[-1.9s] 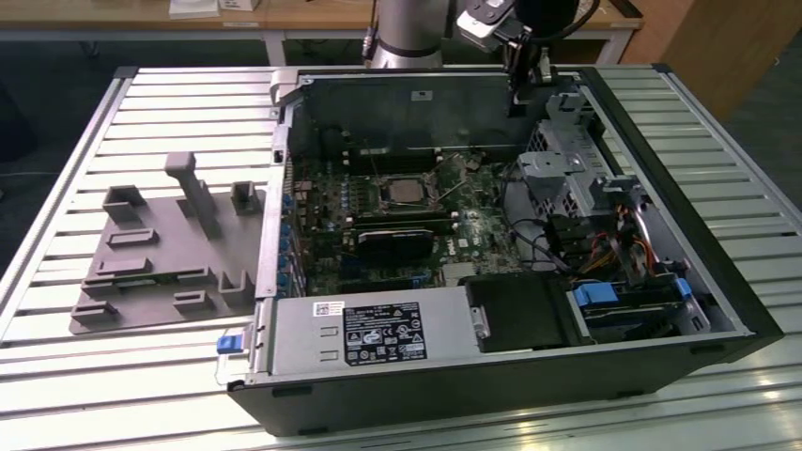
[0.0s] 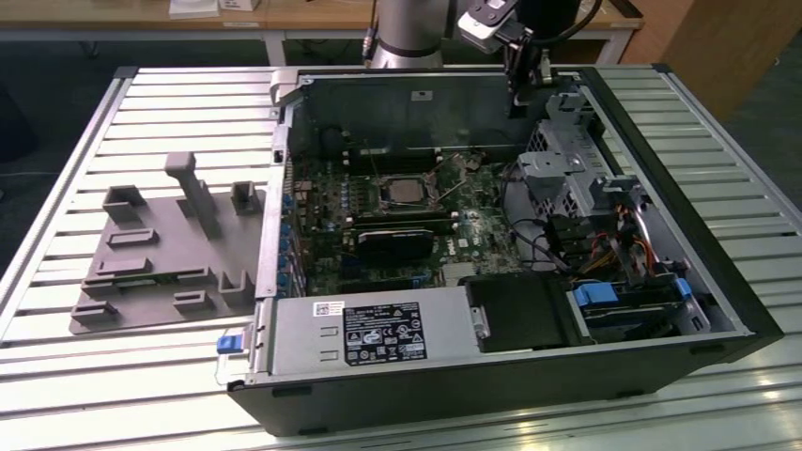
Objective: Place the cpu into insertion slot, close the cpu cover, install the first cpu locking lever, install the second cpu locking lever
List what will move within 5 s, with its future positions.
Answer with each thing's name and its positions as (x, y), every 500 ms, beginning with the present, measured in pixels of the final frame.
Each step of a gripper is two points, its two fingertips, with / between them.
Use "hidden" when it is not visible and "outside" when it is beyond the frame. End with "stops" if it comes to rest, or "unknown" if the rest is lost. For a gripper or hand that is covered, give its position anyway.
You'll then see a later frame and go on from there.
gripper: (511, 124)/(511, 124) (509, 128)/(509, 128) (507, 130)/(507, 130) (505, 129)/(505, 129) (502, 131)/(502, 131) (500, 135)/(500, 135) (499, 140)/(499, 140) (497, 145)/(497, 145) (496, 151)/(496, 151) (493, 155)/(493, 155) (492, 158)/(492, 158)

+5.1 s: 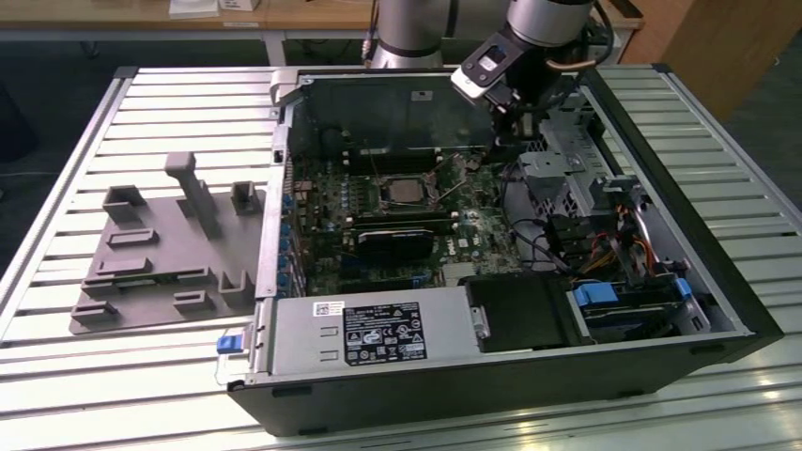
gripper: (491, 159)/(491, 159) (489, 163)/(489, 163) (486, 167)/(486, 167) (484, 170)/(484, 170) (482, 173)/(482, 173) (480, 176)/(479, 176) stops

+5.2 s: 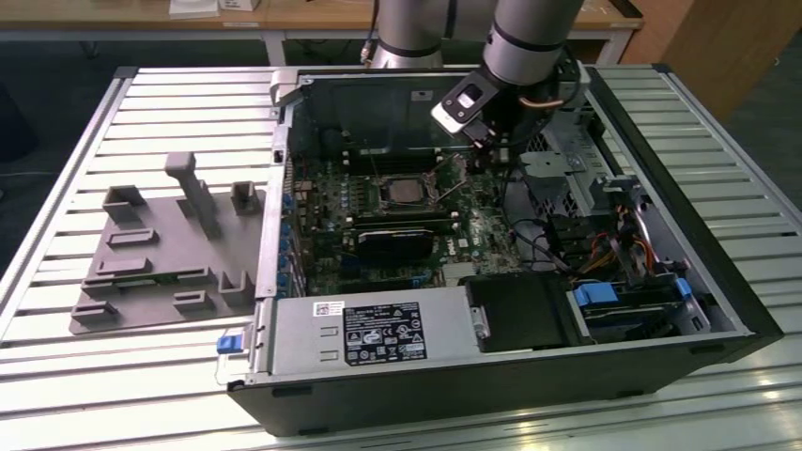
metal cpu locking lever: (451, 189) (450, 188) (449, 187) (448, 186) (446, 184) (442, 182) (439, 181) stops
gripper: (473, 177)/(473, 177) (468, 177)/(468, 177) (464, 178)/(464, 178) (460, 178)/(460, 178) (456, 178)/(455, 178) (449, 178)/(449, 178) (444, 179)/(444, 178) (440, 179)/(440, 179) (436, 179)/(436, 179) stops

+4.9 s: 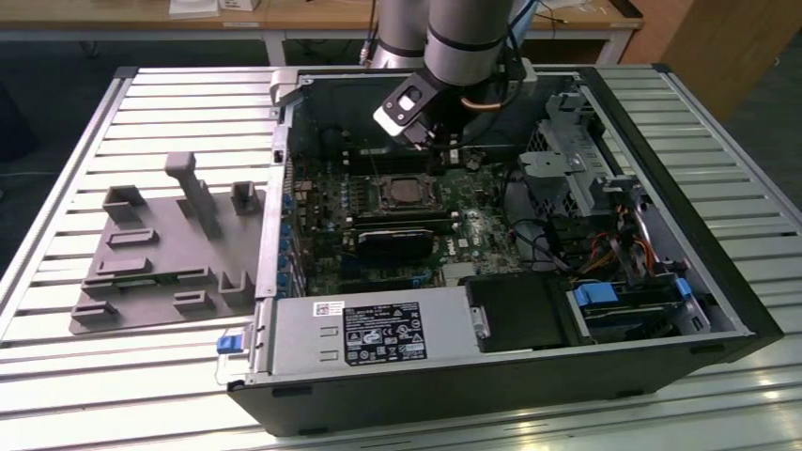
gripper: (435, 179)/(435, 179) (431, 180)/(431, 180) (431, 182)/(431, 182) (432, 186)/(432, 186) (430, 186)/(430, 186) (427, 187)/(427, 187) (424, 188)/(424, 188) (422, 189)/(421, 189) (418, 189)/(418, 189) (414, 190)/(414, 190) (411, 190)/(411, 190)

